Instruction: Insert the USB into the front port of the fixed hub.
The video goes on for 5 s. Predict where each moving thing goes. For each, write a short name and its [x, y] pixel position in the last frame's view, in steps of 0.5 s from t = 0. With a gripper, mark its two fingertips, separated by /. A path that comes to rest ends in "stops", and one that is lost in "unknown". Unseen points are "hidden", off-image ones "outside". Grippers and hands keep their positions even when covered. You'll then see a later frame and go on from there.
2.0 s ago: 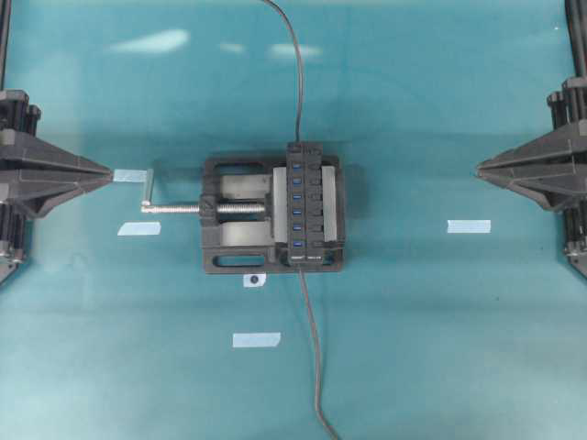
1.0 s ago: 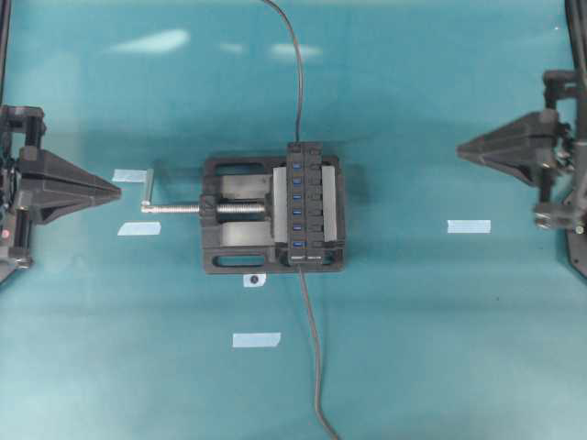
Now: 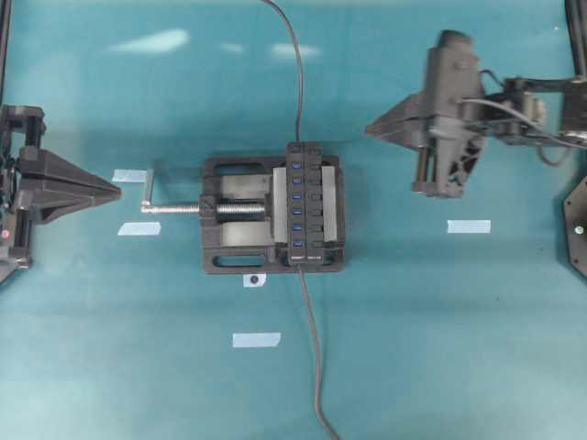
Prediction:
robot's right gripper: [369, 130]/[369, 129] [343, 125]/[343, 125] [324, 125]/[324, 125] [315, 132]/[315, 132] [308, 142]/[310, 124] [298, 161]/[302, 113] [293, 165]/[297, 119] [292, 159]/[295, 125] [295, 148]/[296, 141] [295, 148]/[296, 141] [301, 155]/[302, 147]

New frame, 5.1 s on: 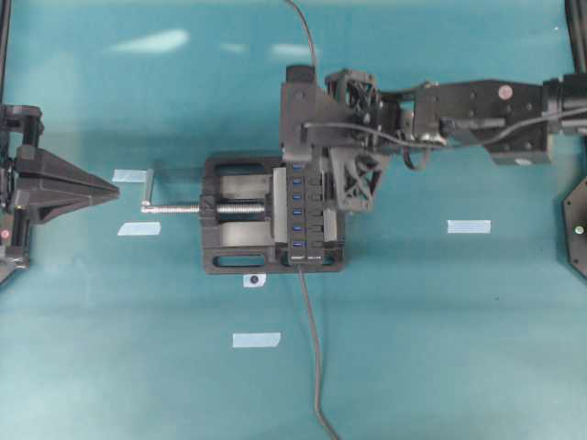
black USB plug with cable: [301, 157] [303, 179] [304, 201] [300, 221] [295, 234] [294, 238] stops
robot's right gripper: [302, 161]/[303, 154] [303, 185]/[304, 177] [304, 200]/[304, 193] [301, 222]/[302, 215] [298, 231]/[299, 224] [298, 236]/[299, 229] [297, 237]/[297, 230] [298, 240]/[298, 234] stops

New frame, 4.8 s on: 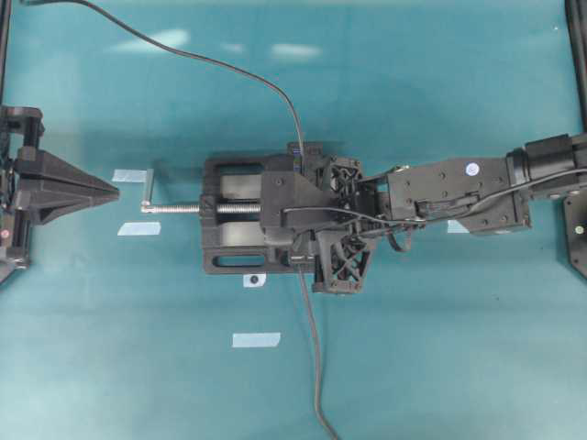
robot's right gripper: [299, 243]/[299, 237] [299, 245]/[300, 239] [298, 245]/[298, 239] [298, 258]/[300, 229] [296, 254]/[299, 216] [310, 251]/[312, 213] [322, 247]/[324, 208] [326, 252]/[327, 212] [324, 252]/[325, 212] stops

